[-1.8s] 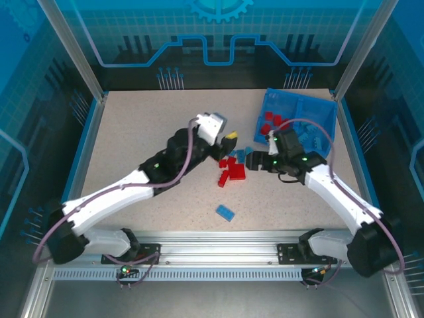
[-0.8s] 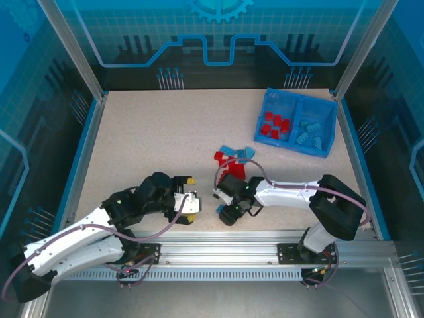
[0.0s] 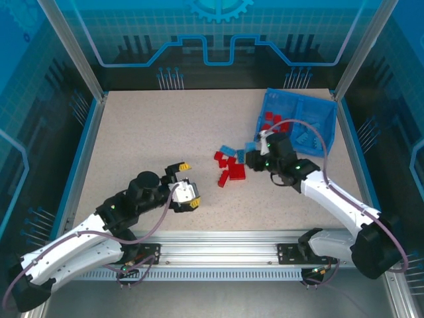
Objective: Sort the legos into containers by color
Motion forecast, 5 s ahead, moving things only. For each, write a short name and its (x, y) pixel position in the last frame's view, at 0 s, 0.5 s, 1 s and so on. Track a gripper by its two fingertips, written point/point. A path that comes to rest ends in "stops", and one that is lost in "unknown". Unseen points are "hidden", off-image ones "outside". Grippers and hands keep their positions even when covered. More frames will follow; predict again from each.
long blue lego brick: (251, 148) hidden (306, 127) hidden (305, 127) (305, 127) (305, 127) hidden hidden hidden hidden
long red lego brick: (223, 178) (223, 178) (223, 178) (223, 178) (223, 178) (223, 178) (224, 179) (237, 162) (253, 141) (269, 120) (268, 121)
robot's left gripper: (190, 169)/(199, 196) (186, 160)/(199, 185) (186, 160)/(199, 186) (185, 159)/(198, 185) (190, 166)/(199, 192) (190, 168)/(198, 194) (191, 171)/(198, 198) (192, 174)/(197, 201) (190, 171)/(197, 198) stops
robot's right gripper: (248, 156)/(254, 156) (300, 129)/(305, 133) (306, 116)/(314, 124) (293, 118)/(305, 126) (230, 165)/(242, 163) (219, 184)/(232, 183) (217, 183)/(228, 183) (222, 179)/(226, 179) (264, 125)/(268, 126) (273, 119)/(281, 121) (261, 127)/(271, 128)

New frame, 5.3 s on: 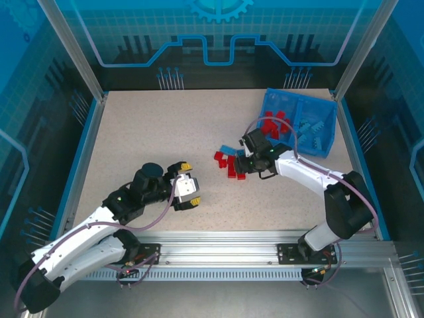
long red lego brick: (240, 172) hidden hidden (250, 150) hidden (273, 127) (273, 127) (273, 127) (273, 127) (273, 127) hidden
robot's left gripper: (191, 170)/(199, 196) (192, 170)/(199, 196) (192, 170)/(199, 196) (192, 170)/(199, 197) (192, 170)/(199, 197) (190, 167)/(198, 193) (189, 141)/(209, 156) (218, 171)/(238, 175) (225, 171)/(237, 173) (227, 171)/(235, 172) (263, 126)/(270, 129)
robot's right gripper: (239, 166)/(250, 164) (237, 176)/(248, 174) (241, 175)/(247, 173) (257, 144)/(263, 144) (276, 122)/(282, 123) (274, 116)/(283, 118) (249, 127)/(267, 128) (263, 149)/(284, 154) (269, 152)/(289, 159) (270, 155)/(290, 162) (278, 150)/(299, 157)

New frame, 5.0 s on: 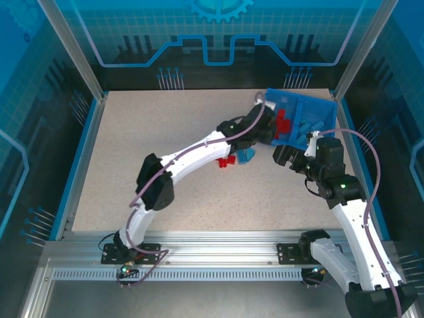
robot's left gripper: (262, 127)/(270, 130) (268, 118)/(278, 122) (262, 119)/(274, 124) (214, 131)/(229, 143) (196, 162)/(206, 189) stops
robot's right gripper: (278, 150)/(299, 157) (281, 153)/(302, 160) (279, 156)/(300, 163) (251, 159)/(273, 161) (247, 151)/(262, 155) (248, 147)/(259, 150) (246, 146)/(258, 149) (247, 149)/(256, 151) (252, 155)/(259, 156) (264, 136)/(272, 138) (315, 122)/(321, 126)

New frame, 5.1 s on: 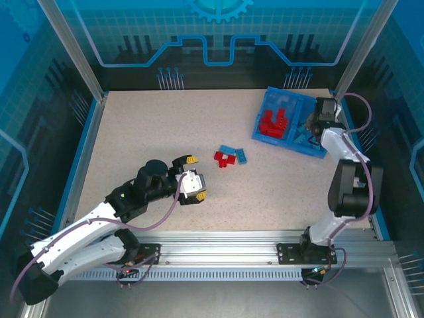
robot's left gripper: (197, 163)/(205, 190) (197, 163)/(205, 190) (196, 161)/(204, 188) (198, 163)/(205, 190) (198, 163)/(205, 190) (198, 163)/(205, 190) (198, 163)/(205, 190) (195, 158)/(204, 184) (184, 146)/(200, 169) stops
robot's right gripper: (314, 122)/(320, 126) (311, 118)/(322, 125) (267, 123)/(280, 126) (234, 155)/(248, 152) (235, 153)/(245, 151) (238, 155)/(249, 153) (239, 161)/(248, 160) (245, 157)/(252, 157) (296, 128)/(302, 132) (308, 122)/(314, 127) (305, 120)/(313, 128)

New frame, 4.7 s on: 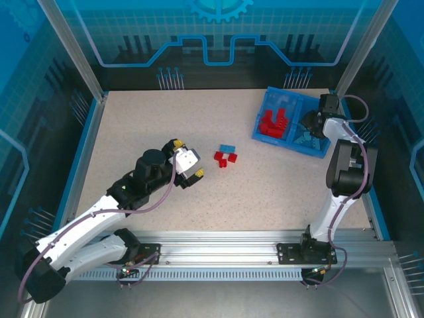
robot's left gripper: (184, 145)/(200, 168) (182, 143)/(199, 163) (187, 144)/(207, 147) (216, 161)/(231, 159) (215, 166)/(224, 165) (218, 159)/(225, 159) (257, 114)/(264, 116) (272, 113)/(280, 120) (264, 109)/(275, 116) (216, 111)/(229, 120) (196, 158)/(205, 185)
robot's right gripper: (305, 122)/(313, 129) (289, 121)/(300, 128) (238, 139)/(255, 142) (244, 140)/(264, 145) (246, 140)/(266, 145) (248, 139)/(268, 144) (271, 138)/(293, 144) (281, 142)/(304, 150) (282, 143)/(305, 150) (251, 143)/(274, 142) (224, 155)/(243, 154)

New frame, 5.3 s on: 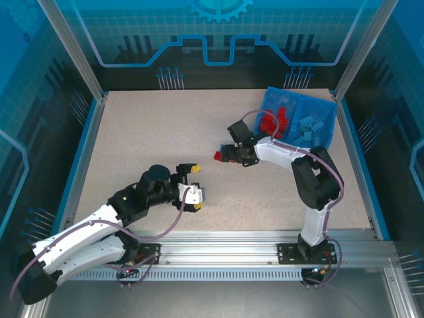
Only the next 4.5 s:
small red lego brick: (233, 158) hidden hidden hidden hidden (274, 122) hidden hidden (274, 122) (274, 122)
robot's left gripper: (200, 171)/(202, 198) (200, 171)/(202, 198) (201, 171)/(202, 199) (200, 166)/(204, 194) (197, 162)/(203, 189) (197, 161)/(203, 188) (196, 160)/(203, 187) (190, 131)/(210, 144) (204, 145)/(223, 146) (212, 153)/(226, 154)
robot's right gripper: (226, 157)/(243, 158) (228, 158)/(241, 159) (234, 159)/(241, 160) (258, 130)/(266, 132) (283, 107)/(290, 110) (278, 100)/(289, 104) (248, 111)/(264, 113) (238, 138)/(255, 139) (255, 136)/(275, 140) (258, 137)/(279, 142)

